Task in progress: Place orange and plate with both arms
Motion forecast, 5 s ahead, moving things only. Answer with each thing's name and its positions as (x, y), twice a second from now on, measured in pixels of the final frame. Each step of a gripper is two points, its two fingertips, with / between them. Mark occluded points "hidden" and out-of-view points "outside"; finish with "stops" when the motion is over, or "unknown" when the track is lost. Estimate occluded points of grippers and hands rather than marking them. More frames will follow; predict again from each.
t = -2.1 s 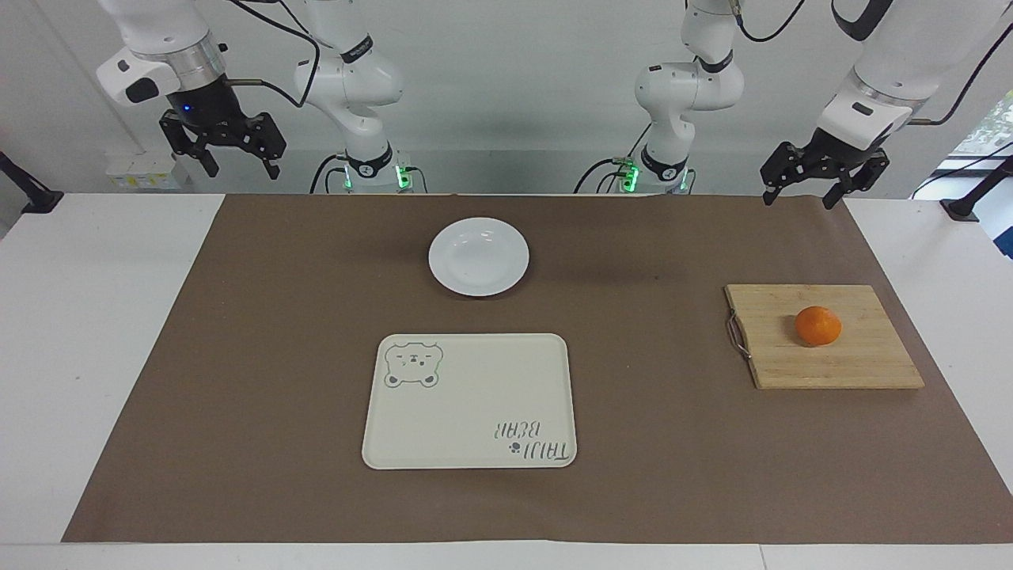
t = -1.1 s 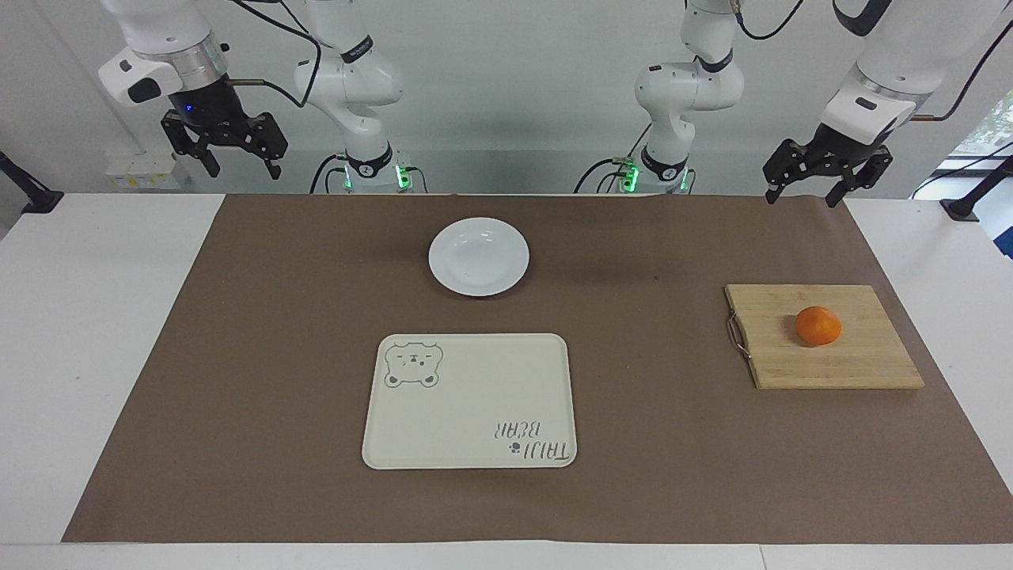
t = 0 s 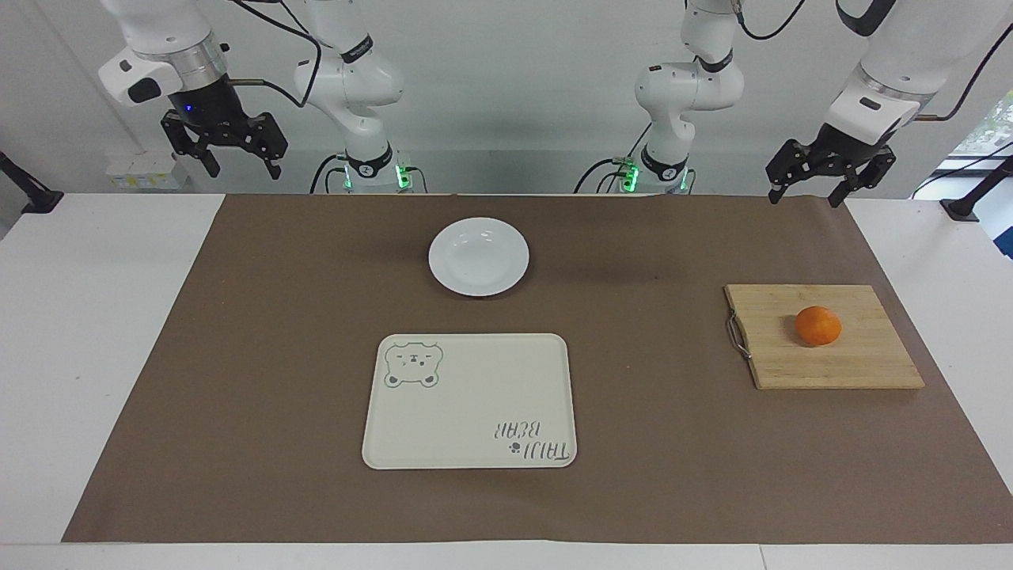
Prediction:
orange: (818, 326) (818, 326) (818, 326) (818, 326) (819, 326) (821, 326) (812, 327) (742, 321) (623, 306) (524, 273) (489, 260)
robot's left gripper: (776, 199)/(832, 201) (784, 200)/(839, 203) (808, 242)/(861, 245) (804, 283)/(852, 286) (804, 325)/(849, 329) (801, 330)/(845, 334) (802, 332)/(841, 337) (717, 327)/(758, 336) (597, 305)/(635, 316) (499, 271)/(533, 282) (469, 259)/(501, 270)

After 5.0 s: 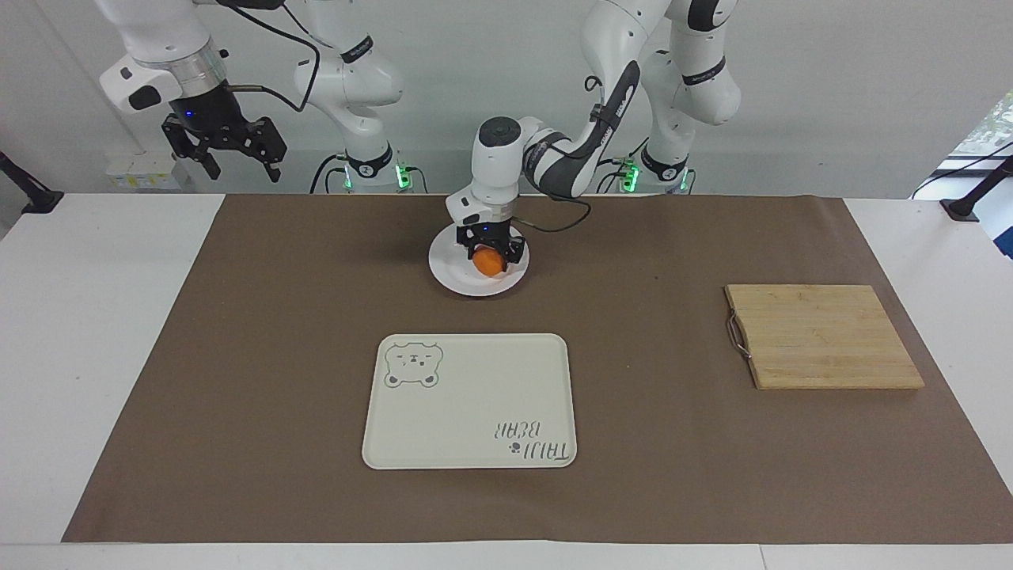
robot's left gripper: (470, 259)/(501, 270) (473, 253)/(512, 265) (561, 283)/(607, 291) (685, 290)/(737, 300) (717, 246)/(774, 256) (736, 217)/(795, 226) (739, 214)/(797, 223) (740, 216)/(798, 224) (741, 217)/(798, 224) (753, 207)/(812, 214) (754, 207)/(813, 213)
robot's right gripper: (218, 175)/(274, 178) (220, 177)/(276, 180) (259, 199)/(309, 196) (317, 230)/(358, 223) (367, 259)/(401, 249) (394, 265)/(423, 252) (413, 272)/(438, 258) (427, 270)/(451, 257) (435, 269)/(457, 257) (447, 265)/(451, 263) (448, 268)/(449, 266)

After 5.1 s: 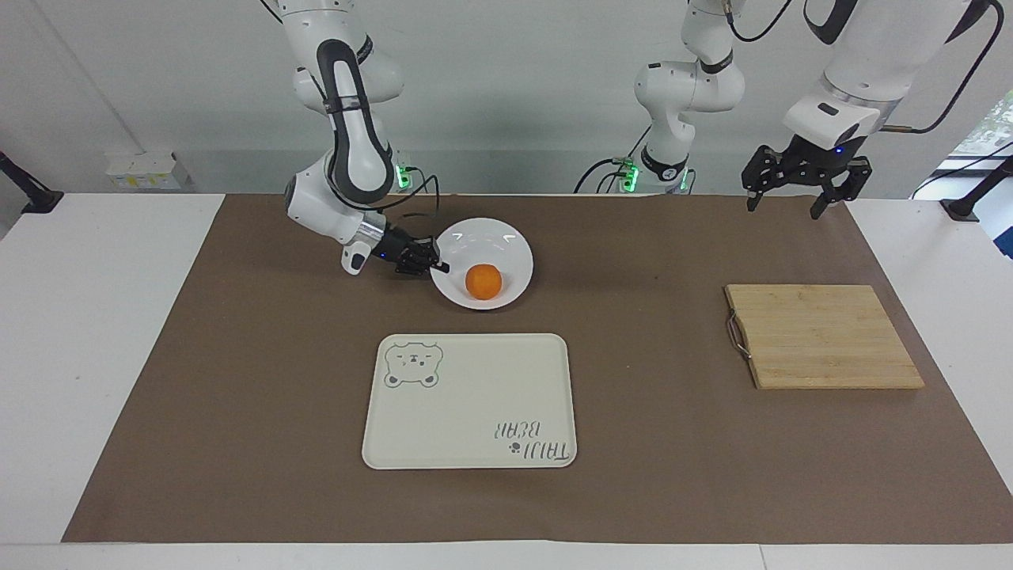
orange: (484, 282) (488, 282) (477, 290) (462, 343) (501, 400) (499, 383) (475, 362) stops
white plate: (481, 263) (474, 271) (461, 287) (464, 345) (481, 388) (478, 387) (466, 388) stops
robot's right gripper: (445, 272)/(447, 270) (436, 281)/(438, 280) (418, 302)/(420, 300) (415, 358)/(418, 356) (438, 395)/(440, 394) (433, 394)/(435, 393) (422, 396)/(427, 394) (397, 393)/(430, 380) (334, 370)/(382, 362) (293, 312)/(342, 317) (248, 261)/(297, 272)

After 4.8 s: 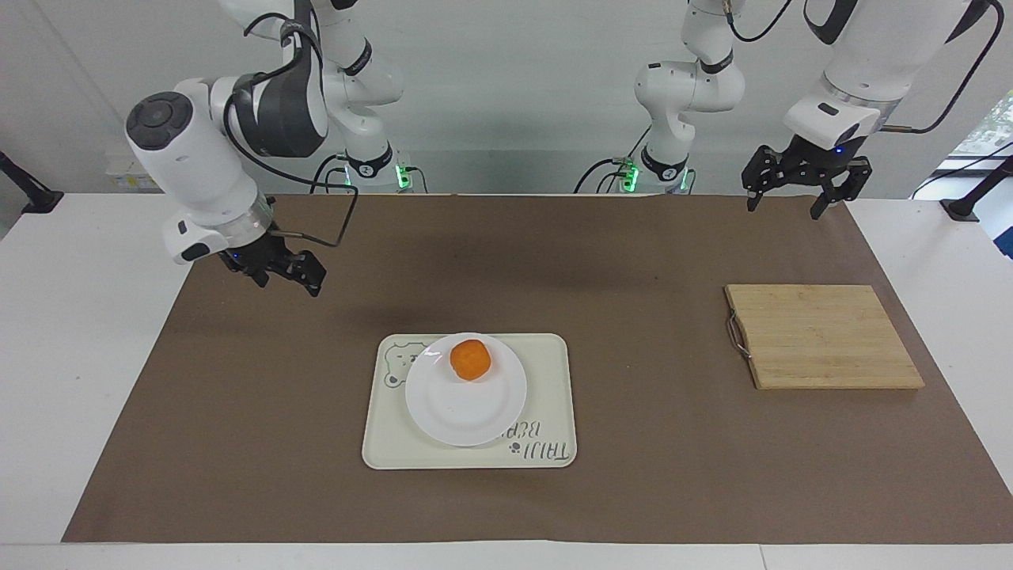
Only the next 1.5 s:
robot's right gripper: (264, 281)/(312, 290) (239, 219)/(291, 229) (233, 174)/(289, 178) (227, 175)/(284, 177)

